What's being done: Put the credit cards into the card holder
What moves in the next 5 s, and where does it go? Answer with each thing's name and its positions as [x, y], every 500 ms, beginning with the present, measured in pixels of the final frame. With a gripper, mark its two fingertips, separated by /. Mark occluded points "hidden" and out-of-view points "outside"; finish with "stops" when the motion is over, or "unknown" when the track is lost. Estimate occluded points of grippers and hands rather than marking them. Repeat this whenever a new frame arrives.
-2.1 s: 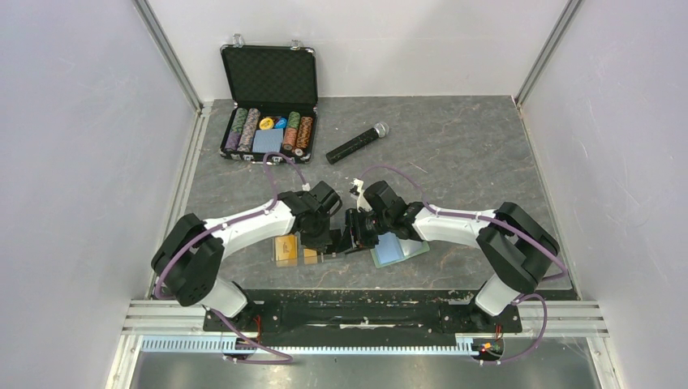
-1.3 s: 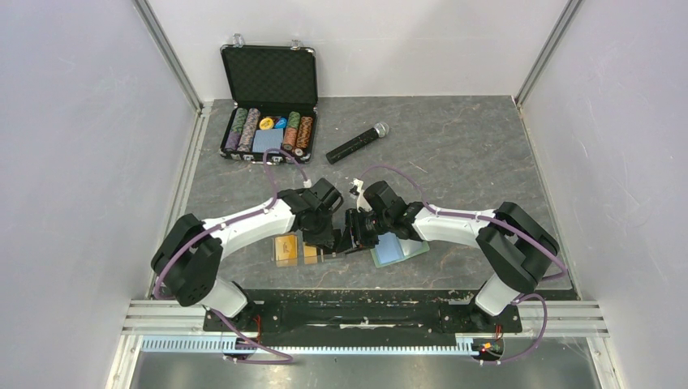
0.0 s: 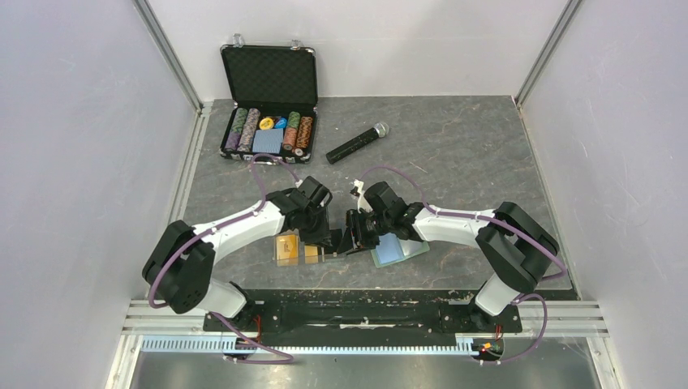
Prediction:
robot's left gripper: [325, 244]/[331, 243] [326, 247]/[326, 247] [325, 247]/[325, 247] [326, 246]/[329, 246] [327, 247]/[327, 247] [327, 246]/[327, 246] [327, 248]/[329, 248] [328, 247]/[328, 247] [338, 241]/[338, 241] [343, 240]/[343, 240] [337, 241]/[337, 241]

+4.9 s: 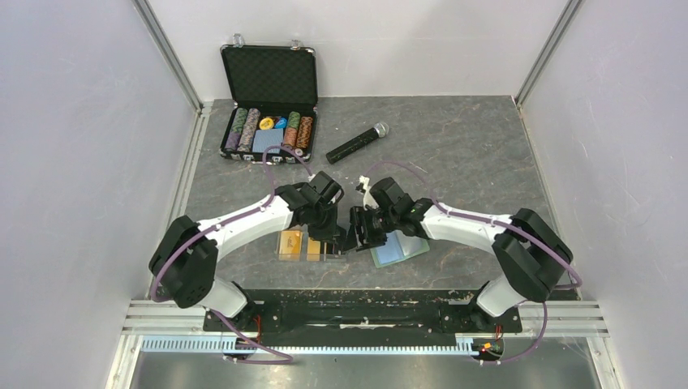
black credit card: [337, 240] [341, 231] [351, 220] [359, 212] [364, 211] [387, 211] [403, 226] [406, 236] [403, 241] stops
robot's left gripper: [337, 241]/[337, 241] [330, 223]/[330, 223] [351, 221]/[351, 221] [355, 213]/[355, 213] [353, 214]/[360, 211] [351, 232]/[364, 227] [364, 241]/[378, 240] [366, 250]/[379, 248] [368, 255]/[377, 255] [362, 254]/[368, 255] [362, 255]/[365, 255]
robot's right gripper: [344, 249]/[355, 248] [356, 217]/[374, 217] [363, 205]/[372, 204] [364, 208]/[368, 208] [366, 209]/[366, 209] [390, 205]/[390, 205] [407, 223]/[407, 223] [409, 231]/[409, 231] [406, 237]/[406, 237] stops

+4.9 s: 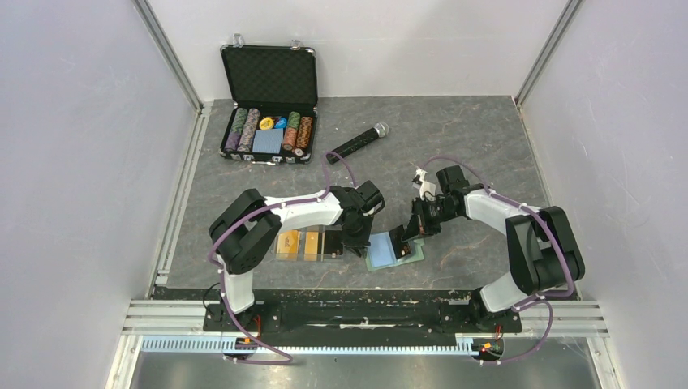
black credit card: [400, 242] [396, 245] [391, 245] [382, 251] stops
robot's left gripper: [362, 255]/[365, 255] [362, 255]/[364, 255] [362, 255]/[364, 255] [363, 256]/[363, 256] [363, 256]/[363, 256] [363, 256]/[364, 256] [355, 246]/[370, 249] [360, 250]/[377, 250] [367, 252]/[379, 251] [373, 252]/[376, 252] [380, 248]/[386, 248]
robot's right gripper: [403, 238]/[403, 238] [399, 242]/[399, 242] [395, 242]/[395, 242] [385, 249]/[386, 249] [381, 248]/[391, 248] [378, 251]/[388, 252] [378, 244]/[388, 244] [387, 245]/[389, 245] [392, 255]/[392, 255] stops

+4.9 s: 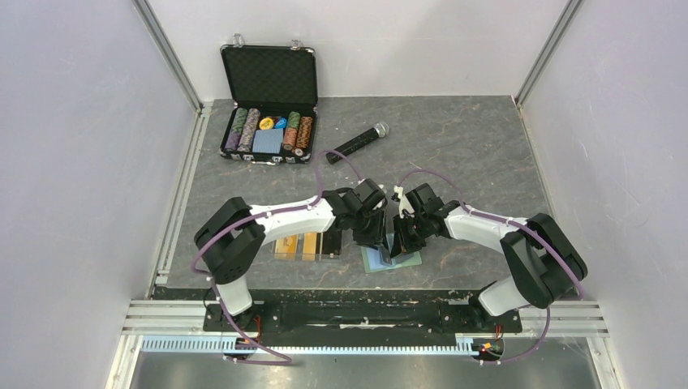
black credit card: [384, 249] [384, 248] [392, 250] [401, 253] hidden hidden hidden hidden hidden hidden hidden
robot's left gripper: [379, 248]/[387, 248] [377, 248]/[377, 248] [380, 251]/[392, 252] [393, 248]/[407, 250] [403, 254]/[417, 255] [376, 223]/[392, 222] [316, 232]/[335, 227] [312, 246]/[323, 244] [324, 249]/[327, 248] [327, 248]/[327, 248] [332, 249]/[332, 249]
robot's right gripper: [392, 255]/[392, 255] [390, 244]/[391, 243] [401, 247]/[402, 247] [413, 245]/[414, 245] [422, 240]/[423, 240] [408, 232]/[411, 232] [383, 231]/[388, 229] [371, 236]/[375, 235] stops

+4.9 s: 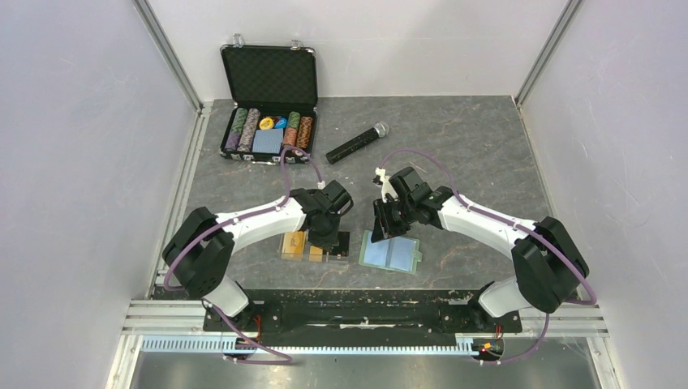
robot's left gripper: [331, 249]/[331, 249] [333, 245]/[337, 246] [324, 243]/[332, 244] [332, 243]/[336, 243] [333, 243]/[334, 243] [334, 240]/[342, 239] [332, 246]/[333, 246] [332, 245]/[332, 245] [332, 244]/[332, 244] [336, 247]/[336, 247] [338, 244]/[338, 244]
robot's right gripper: [372, 240]/[376, 239] [372, 240]/[376, 239] [356, 239]/[365, 239] [349, 248]/[353, 248] stops

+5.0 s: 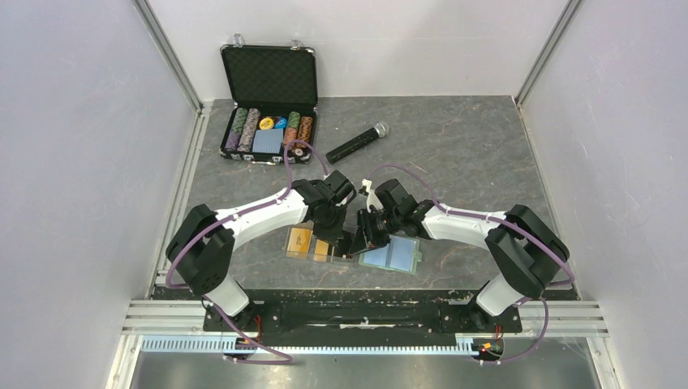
black credit card: [344, 244] [344, 243] [344, 242] [345, 227] [363, 231] [377, 240] [384, 246] stops
robot's left gripper: [338, 244]/[338, 244] [347, 242]/[349, 242] [349, 245]/[349, 245] [342, 227]/[342, 227] [364, 232]/[364, 232] [381, 241]/[381, 241] [382, 246]/[382, 246] [382, 246]/[382, 246] [387, 248]/[387, 248] stops
robot's right gripper: [351, 252]/[354, 251] [351, 252]/[355, 252] [351, 252]/[355, 252] [350, 239]/[359, 237] [384, 233]/[397, 234] [410, 248]/[425, 250] [409, 255]/[424, 257] stops

